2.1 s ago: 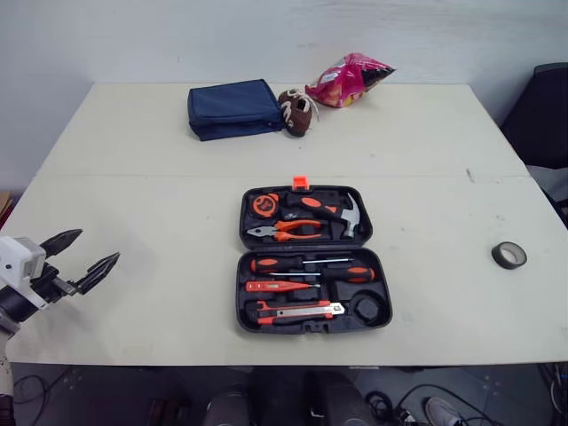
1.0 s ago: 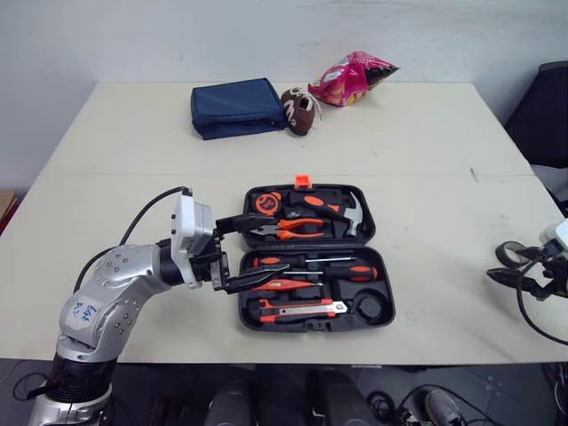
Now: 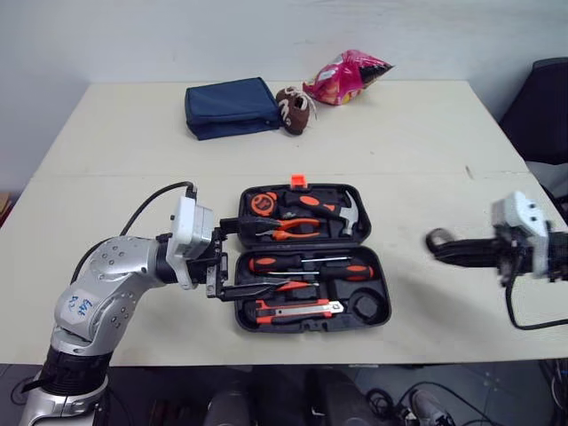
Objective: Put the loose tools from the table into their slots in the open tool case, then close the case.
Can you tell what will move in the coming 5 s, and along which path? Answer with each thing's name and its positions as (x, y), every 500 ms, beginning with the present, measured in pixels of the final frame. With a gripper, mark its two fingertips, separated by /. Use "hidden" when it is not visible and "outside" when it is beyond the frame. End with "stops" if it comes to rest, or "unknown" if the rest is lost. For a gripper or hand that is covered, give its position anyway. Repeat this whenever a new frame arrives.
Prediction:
black tape roll: (441, 242) (375, 301) (379, 304) (373, 304) (374, 304) (374, 306) (374, 306) (367, 305) (357, 315) stops
black plastic tool case: (311, 259) (320, 259) (322, 260) (316, 259) (319, 259) (319, 260) (318, 259) (310, 258) (301, 262) stops
left gripper: (281, 224)/(290, 281) (287, 234)/(293, 291) (286, 236)/(289, 293) (277, 235)/(284, 289) (267, 232)/(276, 285) (242, 238)/(250, 279) (220, 247)/(224, 254) (244, 247)/(246, 251) (234, 248)/(236, 252) (192, 227)/(213, 238) (224, 218)/(239, 225)
right gripper: (435, 247)/(434, 257) (371, 308)/(368, 321) (378, 310)/(374, 320) (367, 298)/(372, 328) (358, 305)/(359, 311) (370, 298)/(369, 305) (395, 251)/(394, 255) (367, 246)/(369, 250) (356, 253)/(357, 257) (395, 236)/(380, 245) (378, 226)/(366, 234)

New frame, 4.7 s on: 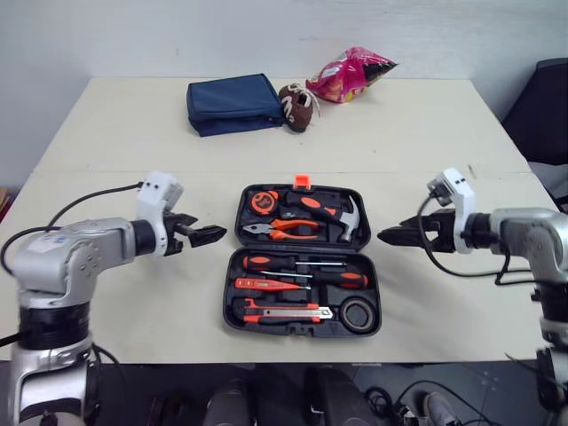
black tape roll: (358, 314) (359, 312) (357, 311) (356, 294) (351, 275) hidden hidden hidden hidden hidden hidden
black plastic tool case: (303, 261) (303, 259) (301, 258) (304, 233) (303, 227) (296, 243) (296, 250) (298, 247) (297, 238) (296, 233) (296, 233)
left gripper: (198, 218)/(227, 231) (241, 217)/(248, 221) (248, 219)/(253, 223) (242, 200)/(249, 203) (229, 197)/(238, 201) (180, 218)/(194, 228) (193, 200)/(202, 208) (231, 204)/(234, 207) (231, 222)/(233, 225) (251, 226)/(252, 229) (318, 229)/(319, 233)
right gripper: (399, 223)/(377, 235) (363, 228)/(359, 233) (360, 225)/(355, 231) (370, 204)/(361, 209) (376, 200)/(366, 205) (401, 220)/(388, 236) (386, 274)/(379, 286) (347, 287)/(346, 291) (347, 255)/(345, 258) (349, 234)/(347, 238) (328, 237)/(325, 241)

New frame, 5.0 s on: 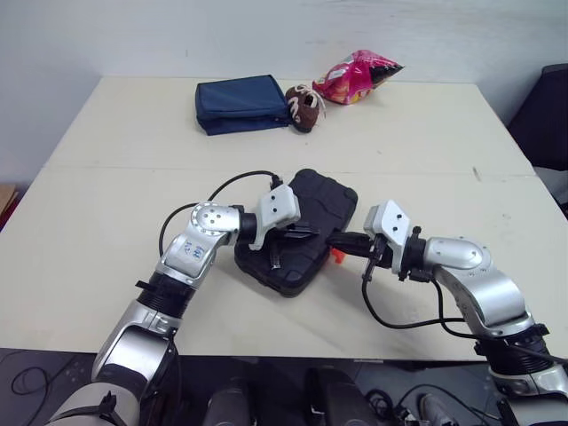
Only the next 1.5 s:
black plastic tool case: (296, 233) (292, 233) (288, 233) (283, 233)

